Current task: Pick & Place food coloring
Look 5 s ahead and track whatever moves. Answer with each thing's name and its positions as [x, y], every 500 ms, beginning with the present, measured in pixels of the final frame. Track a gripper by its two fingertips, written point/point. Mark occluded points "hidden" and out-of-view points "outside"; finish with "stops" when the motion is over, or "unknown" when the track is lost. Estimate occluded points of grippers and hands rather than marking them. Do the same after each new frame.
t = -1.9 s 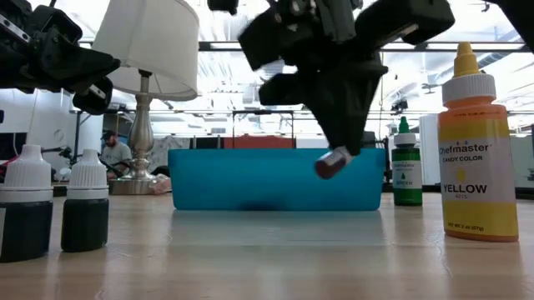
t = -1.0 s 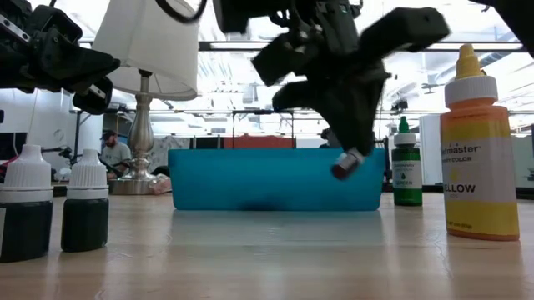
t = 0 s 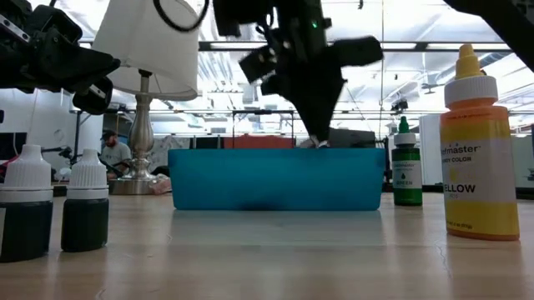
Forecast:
small red food coloring bottle with white cap: [316, 149] hidden hidden hidden [293, 106] [254, 57] [230, 15] hidden hidden hidden hidden
robot's left gripper: [115, 62]/[115, 62] [115, 62]/[115, 62] [115, 62]/[115, 62] [115, 62]/[115, 62] [115, 62]/[115, 62] [115, 62]/[115, 62] [115, 62]/[115, 62] [115, 62]/[115, 62] outside [115, 3]/[115, 3] outside
robot's right gripper: [321, 139]/[318, 139] [355, 166]/[351, 165] [364, 171]/[360, 171] [347, 161]/[344, 161] [308, 97]/[306, 98] [265, 48]/[263, 52] [239, 1]/[238, 7] outside outside outside outside

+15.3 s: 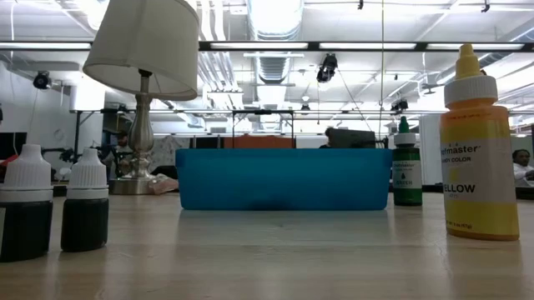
robot's right gripper: outside outside outside outside outside [316, 58]/[316, 60] [331, 122]/[332, 123] [331, 142]/[332, 144] [335, 163]/[336, 164] [341, 175]/[342, 176] [339, 175]/[339, 176]

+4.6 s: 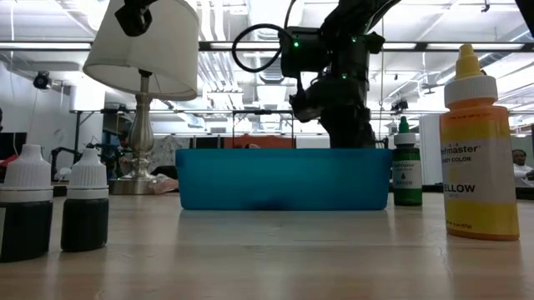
robot's right gripper: [340, 175]/[341, 175] [339, 175]/[338, 176] [341, 181]/[340, 181] [343, 189]/[342, 188] [348, 192]/[344, 191] [348, 178]/[343, 178] [310, 93]/[307, 101] outside outside outside outside

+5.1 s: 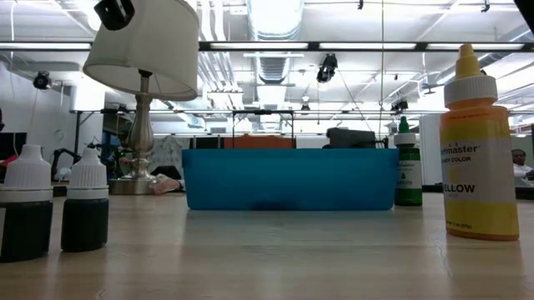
small dark green food coloring bottle with white cap: [85, 203] [85, 203] [85, 203] [85, 203] [85, 203] [85, 203] [85, 203] [104, 176] [135, 133] [191, 74] [246, 54]
robot's right gripper: outside [146, 43]/[124, 68] [88, 70]/[76, 87] [92, 139]/[81, 140] [65, 137]/[58, 140] [57, 173]/[53, 170] [62, 195]/[58, 189] [79, 204]/[77, 202] [119, 170]/[117, 170] [184, 41]/[184, 44] [237, 55]/[237, 58]

